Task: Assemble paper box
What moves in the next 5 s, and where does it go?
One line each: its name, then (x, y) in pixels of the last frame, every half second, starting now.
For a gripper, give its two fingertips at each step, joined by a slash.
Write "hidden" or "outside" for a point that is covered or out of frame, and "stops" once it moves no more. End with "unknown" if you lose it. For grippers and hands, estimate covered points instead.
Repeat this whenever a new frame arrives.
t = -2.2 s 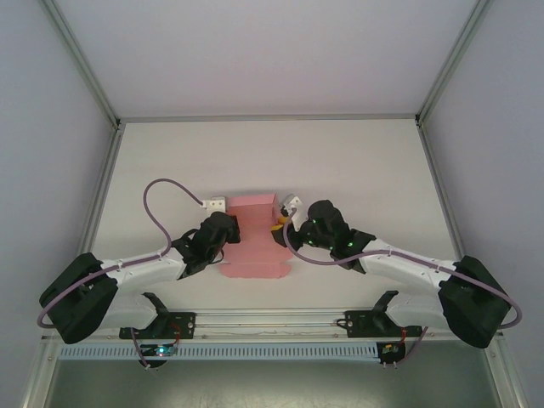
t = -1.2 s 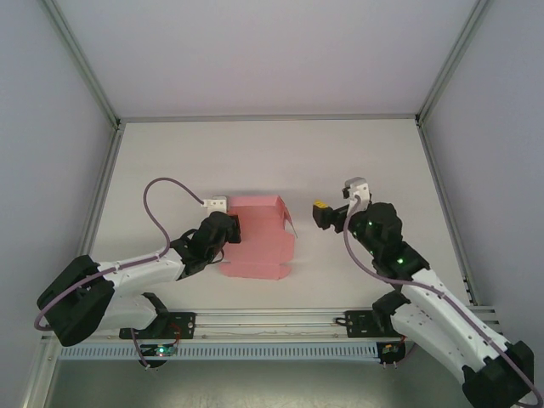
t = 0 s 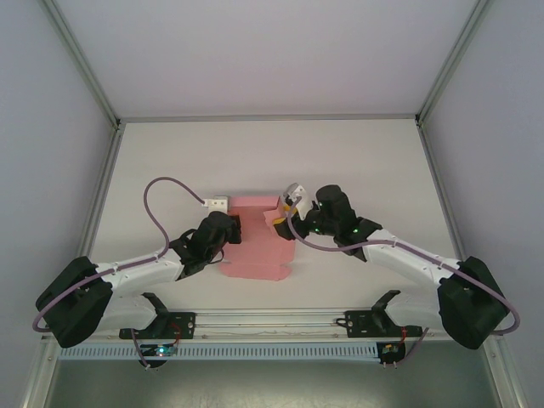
pink paper box: (257, 237) (260, 227) (262, 224) (263, 225) (261, 225) (260, 225) (258, 228) (257, 235) (258, 233) stops
robot's left gripper: (237, 216)/(238, 216) (236, 216)/(237, 216) (236, 210)/(237, 209) (236, 212)/(236, 212) (236, 208)/(237, 208) (250, 191)/(250, 191) (255, 198)/(255, 199) (257, 209)/(257, 210) (262, 213)/(262, 214) (267, 198)/(268, 217) (259, 166)/(273, 196)
robot's right gripper: (273, 219)/(284, 206) (281, 198)/(282, 198) (288, 186)/(288, 186) (288, 192)/(288, 192) (266, 206)/(292, 190) (320, 199)/(350, 194) (337, 207)/(369, 207) (340, 209)/(372, 210) (342, 209)/(374, 210) (341, 211)/(372, 211) (328, 215)/(358, 209)

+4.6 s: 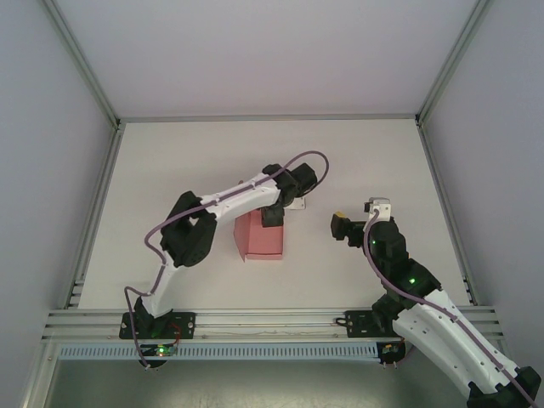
pink paper box: (259, 230) (259, 230) (259, 230) (259, 230) (260, 215) (262, 208) (267, 212) (267, 212) (267, 212) (267, 211) (267, 208)
robot's left gripper: (268, 189)/(271, 217) (243, 153)/(268, 179) (171, 206)/(205, 203) (175, 219)/(207, 214) (175, 220)/(208, 214) (179, 219)/(212, 214) (198, 212)/(229, 212) (219, 191)/(244, 201) (232, 181)/(248, 195) (237, 194)/(243, 199) (240, 195)/(240, 195)
robot's right gripper: (339, 211)/(371, 211) (317, 219)/(346, 210) (263, 213)/(280, 191) (260, 211)/(267, 202) (273, 210)/(275, 208) (286, 219)/(289, 219) (289, 216)/(302, 216) (288, 194)/(312, 176) (285, 193)/(299, 174) (290, 190)/(294, 185) (292, 189)/(292, 188)

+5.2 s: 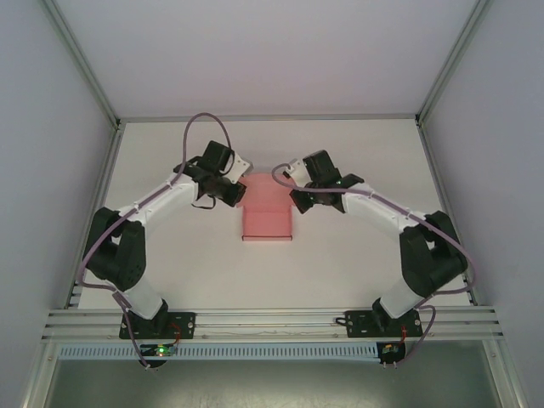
pink paper box: (267, 207) (265, 198) (269, 196) (269, 208) (270, 215) (269, 220) (268, 224) (267, 225) stops
robot's left gripper: (242, 192)/(243, 192) (244, 181)/(244, 182) (245, 181)/(245, 181) (246, 194)/(246, 194) (247, 204)/(249, 204) (243, 210)/(254, 210) (234, 216)/(263, 218) (219, 204)/(247, 197) (233, 210)/(257, 200) (227, 224)/(250, 213) (227, 226)/(249, 216)
robot's right gripper: (294, 192)/(294, 191) (291, 185)/(292, 185) (290, 182)/(290, 182) (291, 194)/(291, 194) (292, 201)/(292, 201) (293, 208)/(293, 208) (291, 211)/(292, 211) (291, 211)/(291, 211) (290, 214)/(290, 214) (284, 226)/(290, 225) (275, 233)/(293, 227)

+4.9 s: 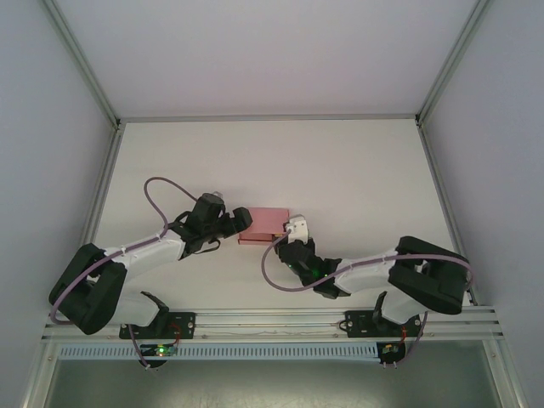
pink paper box: (264, 226) (263, 226) (262, 225) (259, 226) (262, 227) (264, 228) (267, 228) (270, 227) (270, 226) (272, 223) (275, 218)
robot's left gripper: (227, 226)/(249, 216) (231, 224)/(248, 217) (233, 225)/(249, 219) (233, 228)/(247, 223) (238, 226)/(247, 224) (243, 224)/(245, 223) (245, 222)/(246, 222) (247, 222)/(247, 222) (247, 222)/(247, 222) (239, 214)/(255, 207) (255, 201)/(277, 223)
robot's right gripper: (277, 230)/(292, 226) (281, 243)/(307, 229) (283, 221)/(310, 215) (280, 224)/(292, 223) (279, 227)/(289, 226) (285, 220)/(305, 220) (289, 219)/(310, 220) (283, 219)/(299, 225) (283, 210)/(289, 214) (289, 205)/(294, 209) (294, 200)/(299, 205)

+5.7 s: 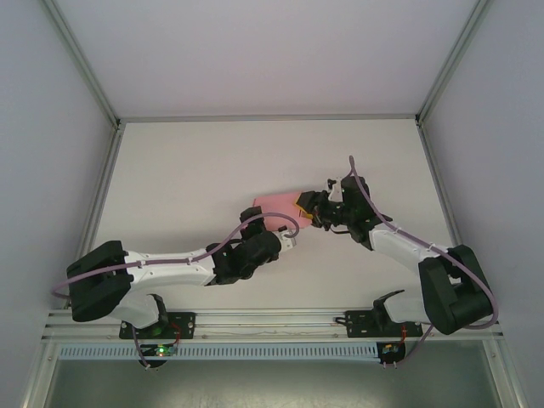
pink paper box: (280, 212) (276, 215) (274, 218) (272, 226) (263, 240) (259, 245) (260, 242) (260, 241) stops
robot's left gripper: (263, 212)/(274, 240) (265, 210)/(274, 232) (269, 216)/(273, 229) (265, 221)/(269, 233) (257, 240)/(258, 254) (255, 240)/(256, 254) (257, 236)/(258, 250) stops
robot's right gripper: (294, 200)/(298, 207) (291, 204)/(294, 213) (289, 203)/(293, 216) (297, 194)/(307, 213) (311, 188)/(329, 193) (299, 207)/(316, 198) (286, 229)/(294, 222) (284, 229)/(289, 225) (288, 225)/(288, 225) stops

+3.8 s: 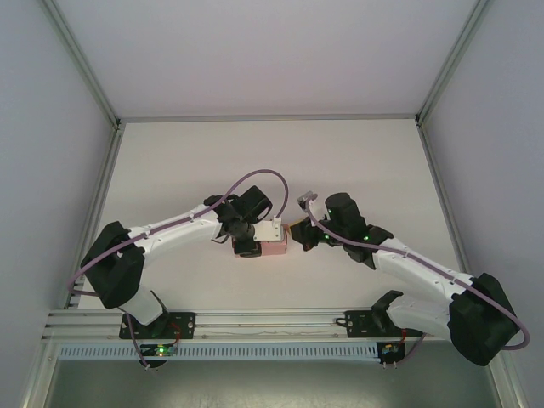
robot's left gripper: (258, 235)/(259, 249) (259, 233)/(260, 248) (259, 232)/(261, 246) (259, 232)/(261, 247) (260, 232)/(261, 247) (263, 226)/(266, 247) (265, 213)/(271, 244) (230, 208)/(250, 230) (224, 227)/(240, 238) (225, 231)/(236, 238) (229, 233)/(238, 238)

